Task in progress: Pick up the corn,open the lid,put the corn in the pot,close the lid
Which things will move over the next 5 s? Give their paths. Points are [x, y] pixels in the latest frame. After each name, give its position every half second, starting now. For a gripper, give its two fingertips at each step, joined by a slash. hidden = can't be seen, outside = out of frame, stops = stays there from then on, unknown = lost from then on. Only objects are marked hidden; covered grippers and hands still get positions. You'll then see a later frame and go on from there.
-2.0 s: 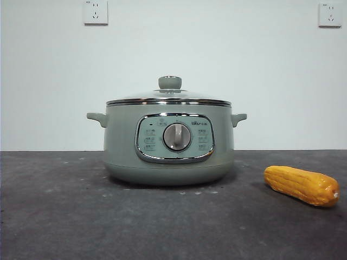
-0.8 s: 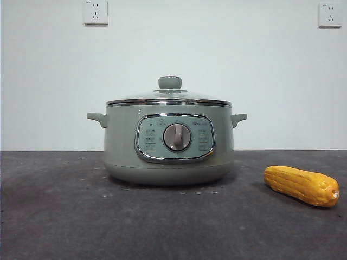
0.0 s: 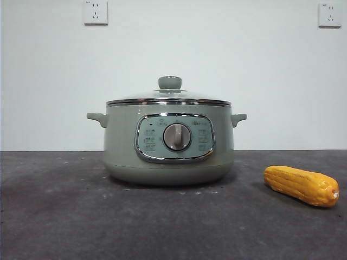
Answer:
yellow corn cob: [301, 186] [301, 186] [301, 186] [302, 171] [307, 123] [335, 15] [341, 2] [342, 2] [342, 2] [342, 1] [325, 3]
glass pot lid with green knob: [169, 94] [169, 94] [169, 94] [169, 94] [169, 94] [169, 94] [169, 94] [169, 94] [169, 94] [169, 90] [153, 59]
left gripper: outside outside outside outside outside [115, 19]/[142, 0] [148, 73]/[181, 62] [160, 86]/[190, 78] [161, 88]/[181, 85] [160, 83]/[181, 79] [157, 58]/[179, 54]
right gripper: outside [308, 49]/[346, 63] [290, 158]/[333, 165] [297, 167]/[322, 164] [300, 135]/[321, 132] outside outside outside outside outside outside

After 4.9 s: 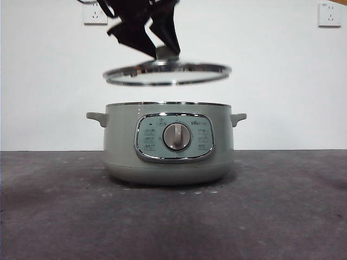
yellow corn cob: [343, 1] [256, 13] [184, 67] hidden hidden hidden hidden hidden hidden hidden hidden
glass pot lid with green knob: [167, 69] [97, 20] [52, 0] hidden hidden hidden [83, 13] [135, 47] [165, 80] [168, 92] [169, 94]
left gripper: [157, 58]/[179, 54] outside outside outside outside outside outside [125, 32]/[148, 28] [157, 71]/[177, 67] [160, 86]/[181, 83] [161, 88]/[181, 84]
right gripper: outside [220, 10]/[239, 15] [182, 64]/[199, 65] [164, 123]/[180, 123] [162, 111]/[187, 114] [157, 87]/[191, 94] outside outside outside outside outside

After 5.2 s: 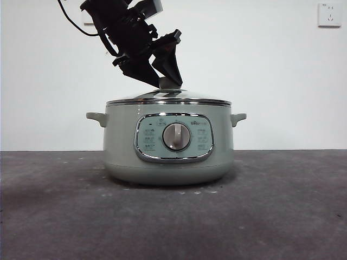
left gripper: [161, 88]/[182, 85] [161, 88]/[182, 85] [160, 90]/[183, 86] [153, 70]/[182, 62] [150, 50]/[178, 38] outside outside outside outside outside outside

